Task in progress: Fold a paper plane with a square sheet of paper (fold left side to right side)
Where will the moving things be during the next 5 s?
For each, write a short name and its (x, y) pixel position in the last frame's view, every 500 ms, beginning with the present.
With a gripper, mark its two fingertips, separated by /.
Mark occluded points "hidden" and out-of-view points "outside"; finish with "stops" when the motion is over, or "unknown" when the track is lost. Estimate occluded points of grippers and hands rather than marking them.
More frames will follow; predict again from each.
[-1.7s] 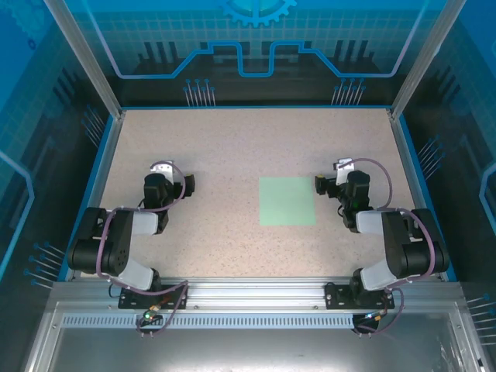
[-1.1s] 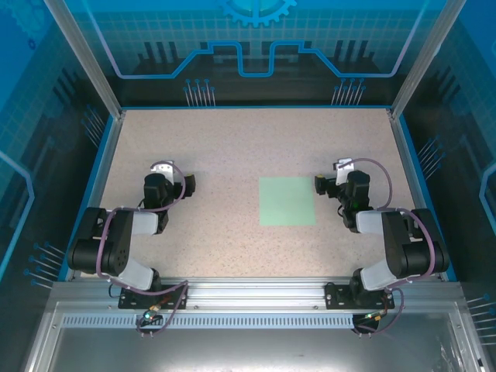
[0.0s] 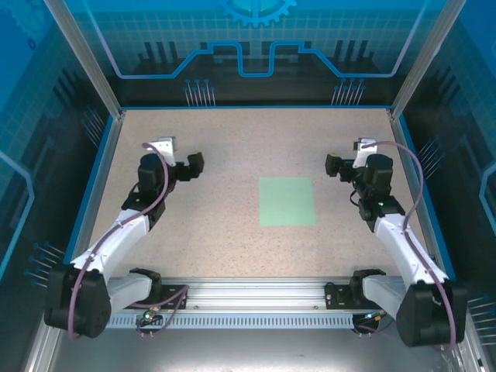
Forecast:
light green paper sheet: (287, 201) (286, 201) (285, 201) (284, 201) (266, 200) (260, 199) (260, 199) (260, 199) (257, 197) (255, 191) (254, 187)
robot's left gripper: (171, 155)/(197, 154) (267, 185)/(291, 192) (268, 200)/(291, 210) (264, 200)/(287, 211) (242, 199)/(264, 210) (233, 200)/(257, 205) (236, 215)/(252, 214) (236, 217)/(249, 216) (237, 215)/(249, 214) (215, 197)/(231, 193) (220, 182)/(232, 183)
robot's right gripper: (333, 155)/(361, 156) (336, 180)/(364, 185) (338, 182)/(367, 187) (338, 183)/(367, 189) (334, 185)/(361, 190) (292, 189)/(318, 188) (266, 183)/(290, 180) (262, 191)/(285, 188) (258, 204)/(270, 202) (259, 199)/(265, 197) (261, 196)/(263, 194)

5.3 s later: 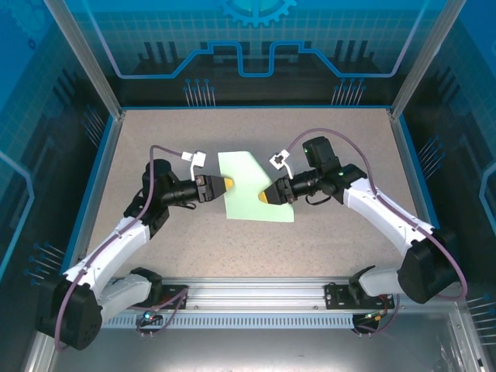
light green paper sheet: (253, 188) (254, 202) (252, 206) (253, 207) (260, 206) stops
robot's left gripper: (229, 182)/(232, 182) (231, 198)/(231, 198) (231, 200)/(231, 200) (232, 200)/(239, 197) (249, 197)/(257, 193) (253, 199)/(257, 196) (253, 200)/(256, 198) (253, 200)/(256, 198) (243, 202)/(252, 198) (249, 209)/(257, 207) (249, 210)/(257, 207)
robot's right gripper: (260, 198)/(263, 195) (278, 192)/(295, 187) (271, 208)/(276, 208) (268, 212)/(273, 212) (268, 212)/(273, 212) (270, 204)/(279, 204) (262, 198)/(270, 201) (261, 203)/(261, 203) (271, 204)/(271, 204) (275, 205)/(277, 206) (287, 203)/(298, 203)

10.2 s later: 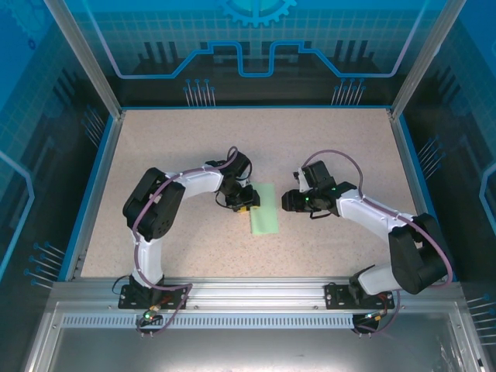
robot's right gripper: (284, 204)/(294, 204) (284, 204)/(294, 204) (284, 204)/(294, 204) (284, 204)/(294, 204) (284, 204)/(294, 204) (284, 204)/(294, 204) (284, 204)/(294, 204) (283, 205)/(293, 206) (279, 210)/(286, 210) (271, 210)/(275, 210) (271, 213)/(275, 213)

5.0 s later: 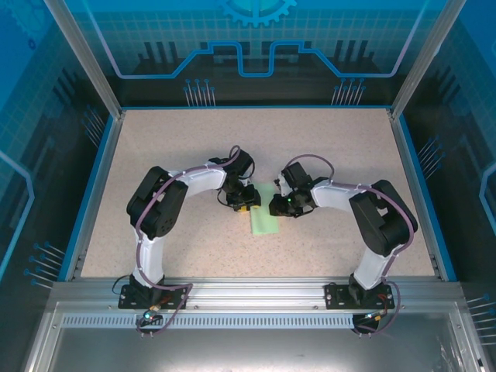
robot's left gripper: (248, 211)/(257, 209) (248, 210)/(259, 208) (245, 204)/(253, 203) (260, 211)/(263, 210) (253, 210)/(256, 209) (251, 208)/(255, 207) (259, 213)/(263, 212) (260, 213)/(263, 212) (259, 218)/(262, 218) (262, 236)/(266, 236) (266, 244)/(270, 245)
robot's right gripper: (271, 213)/(275, 213) (272, 213)/(275, 213) (272, 213)/(275, 213) (272, 213)/(275, 213) (271, 213)/(275, 213) (271, 213)/(274, 213) (271, 213)/(274, 213) (266, 201)/(269, 201) (266, 204)/(268, 204) stops

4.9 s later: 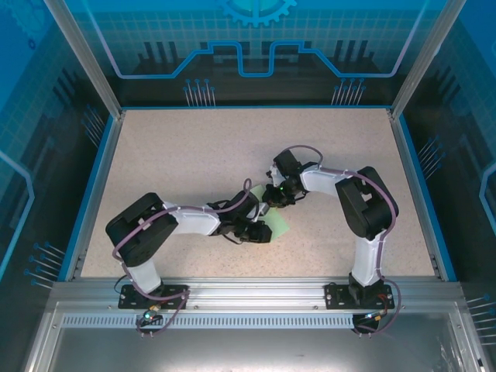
robot's left gripper: (266, 241)/(270, 241) (259, 234)/(265, 234) (258, 215)/(263, 214) (258, 220)/(262, 219) (258, 220)/(262, 219) (256, 215)/(260, 215) (248, 196)/(252, 195) (241, 194)/(245, 193) (259, 199)/(262, 198) (254, 194)/(258, 193) (245, 179)/(250, 178)
robot's right gripper: (265, 206)/(267, 206) (266, 206)/(268, 206) (268, 206)/(271, 206) (267, 199)/(274, 199) (275, 224)/(279, 224) (278, 228)/(281, 228) (278, 228)/(281, 228) (278, 228)/(281, 228) (278, 228)/(281, 228) (277, 228)/(281, 228) (270, 234)/(274, 234)

